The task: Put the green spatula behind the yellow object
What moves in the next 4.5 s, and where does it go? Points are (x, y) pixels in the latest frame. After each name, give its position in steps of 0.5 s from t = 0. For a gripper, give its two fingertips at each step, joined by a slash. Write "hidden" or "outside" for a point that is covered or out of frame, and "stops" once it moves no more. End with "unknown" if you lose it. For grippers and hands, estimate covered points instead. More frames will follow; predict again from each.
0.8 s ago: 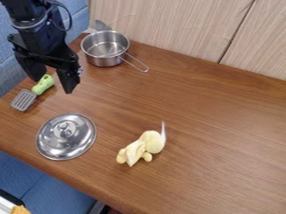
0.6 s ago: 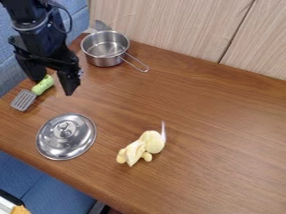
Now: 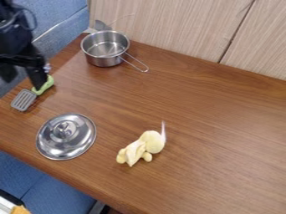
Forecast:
green-handled gray spatula: (32, 93) (32, 93) (32, 94) (33, 95) (40, 81) (79, 46) (138, 56) (185, 80) (188, 88) (188, 90)
black robot gripper: (8, 82)/(38, 89) (13, 87)/(38, 94) (21, 92)/(39, 97) (34, 94)/(41, 99) (41, 79)/(48, 84) (77, 45)/(89, 49) (134, 56)/(147, 59) (181, 81)/(193, 84) (177, 88)/(199, 93) (171, 79)/(201, 88)

